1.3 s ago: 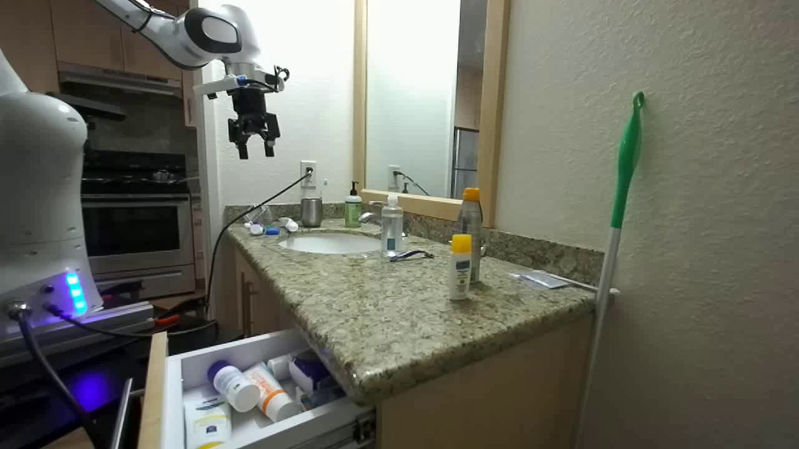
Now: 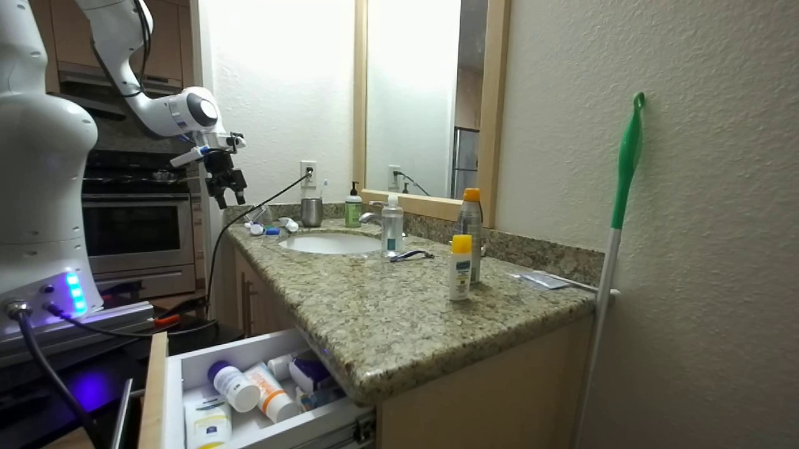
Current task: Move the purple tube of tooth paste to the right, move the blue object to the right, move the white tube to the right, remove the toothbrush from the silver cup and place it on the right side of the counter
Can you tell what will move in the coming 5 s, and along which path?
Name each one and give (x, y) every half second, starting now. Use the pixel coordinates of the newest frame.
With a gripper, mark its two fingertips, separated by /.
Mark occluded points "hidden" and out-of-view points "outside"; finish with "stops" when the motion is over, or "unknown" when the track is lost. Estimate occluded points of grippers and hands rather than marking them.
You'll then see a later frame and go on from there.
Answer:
purple toothpaste tube: (256, 226) (256, 226) (256, 226) (256, 226) (256, 226) (256, 226) (256, 226) (256, 226) (259, 223) (261, 220) (267, 213)
gripper: (243, 203)/(225, 207) (250, 196)/(233, 203) (254, 202)/(236, 211) (258, 205)/(235, 210) (261, 211)/(237, 217) (277, 207)/(255, 215) (268, 219)/(245, 225) (268, 223)/(245, 228) (269, 225)/(253, 229) (265, 228)/(259, 229) (279, 210)/(275, 210)

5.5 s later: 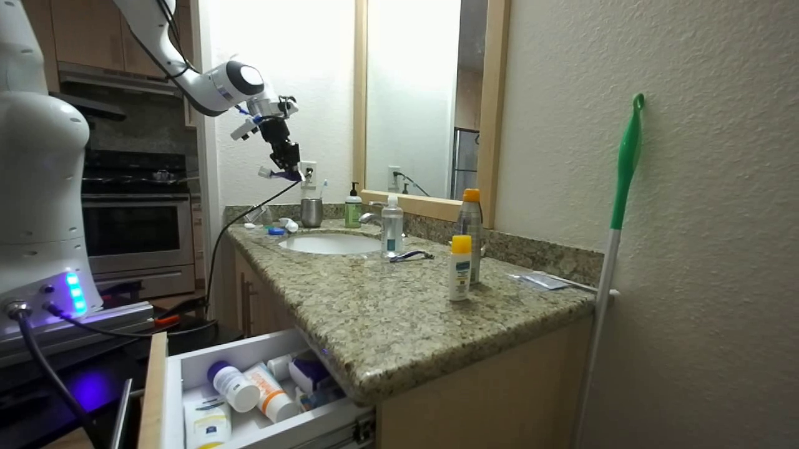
purple toothpaste tube: (281, 175) (268, 173) (266, 198) (295, 221) (333, 241) (341, 268) (343, 277) stops
gripper: (298, 178)/(295, 179) (286, 180)/(285, 182) (279, 208)/(281, 209) (303, 230)/(307, 231) (337, 251)/(344, 252) (345, 266)/(357, 267) (333, 264)/(361, 265) (328, 200)/(350, 200) (288, 179)/(303, 178) (281, 181)/(290, 177) (248, 189)/(249, 182)

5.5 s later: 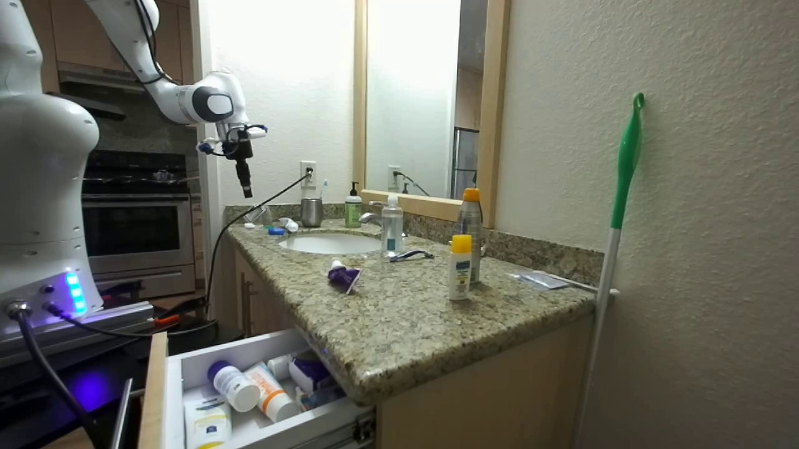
gripper: (250, 196)/(248, 190) (272, 200)/(268, 197) (268, 207)/(258, 202) (276, 218)/(263, 216) (278, 221)/(265, 219) (279, 223)/(266, 220) (280, 226)/(268, 223) stops

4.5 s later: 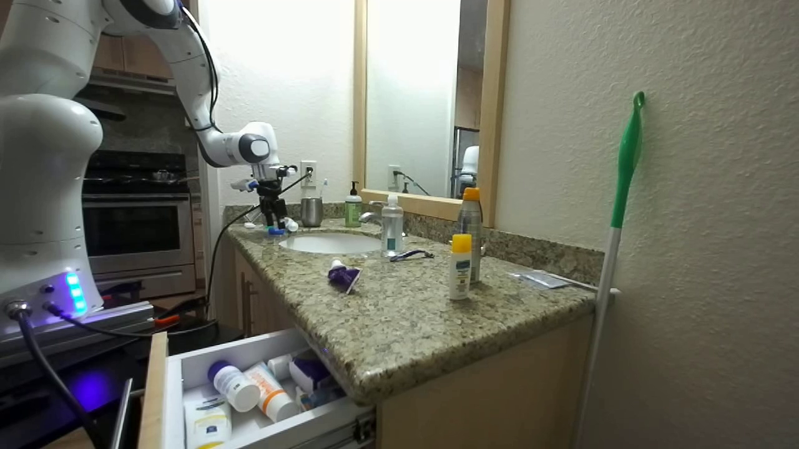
small blue box: (276, 231) (276, 231) (276, 231) (276, 231) (276, 231) (278, 231) (293, 215) (311, 203) (338, 223) (372, 247) (399, 266)
gripper: (282, 228)/(271, 225) (282, 228)/(271, 225) (285, 229)/(274, 226) (282, 230)/(270, 227) (280, 232)/(271, 229) (278, 233)/(272, 230) (293, 218)/(290, 217) (305, 200)/(309, 199) (314, 226)/(328, 222) (361, 249)/(376, 246) (392, 274)/(406, 272)

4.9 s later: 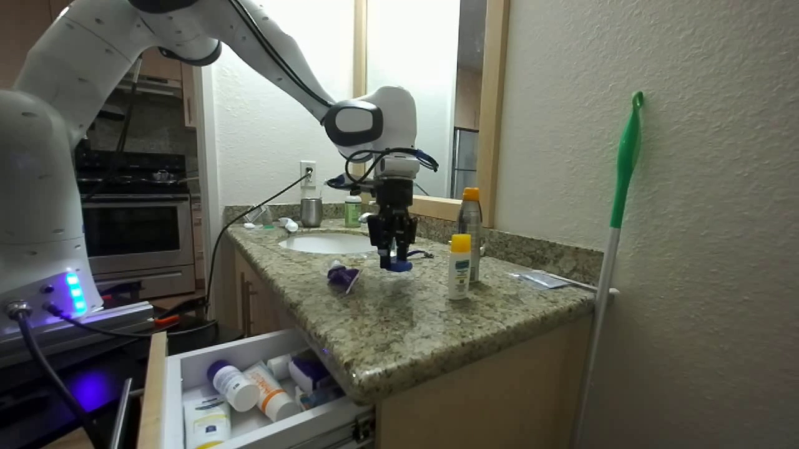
gripper: (386, 268)/(399, 266) (391, 274)/(406, 270) (397, 256)/(417, 251) (406, 166)/(414, 165) (356, 139)/(356, 140) (337, 152)/(332, 149) (285, 166)/(272, 165) (277, 168)/(259, 168) (275, 175)/(253, 182) (286, 175)/(264, 184) (288, 170)/(265, 180)

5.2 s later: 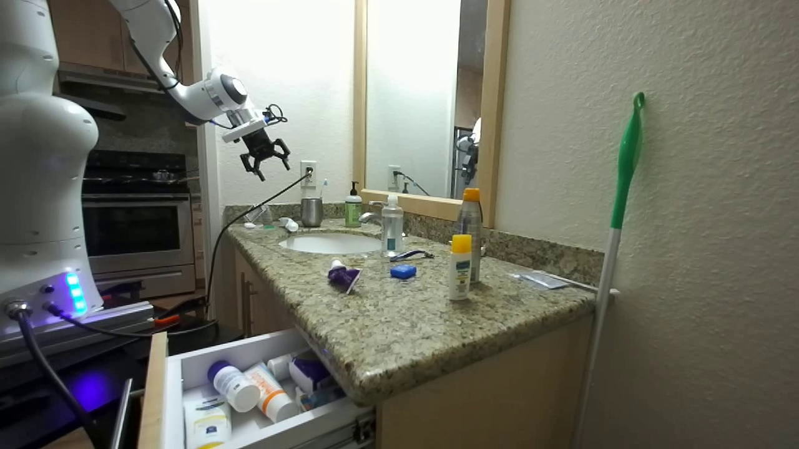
white tube: (288, 224) (288, 224) (288, 224) (288, 224) (288, 224) (288, 224) (291, 224) (300, 217) (312, 207) (318, 207) (324, 209)
gripper: (288, 170)/(265, 180) (286, 175)/(263, 182) (275, 201)/(249, 202) (297, 206)/(272, 212) (298, 211)/(275, 217) (304, 221)/(281, 227) (303, 225)/(285, 229) (301, 227)/(293, 229) (318, 214)/(311, 215) (335, 200)/(327, 202) (333, 209)/(325, 211)

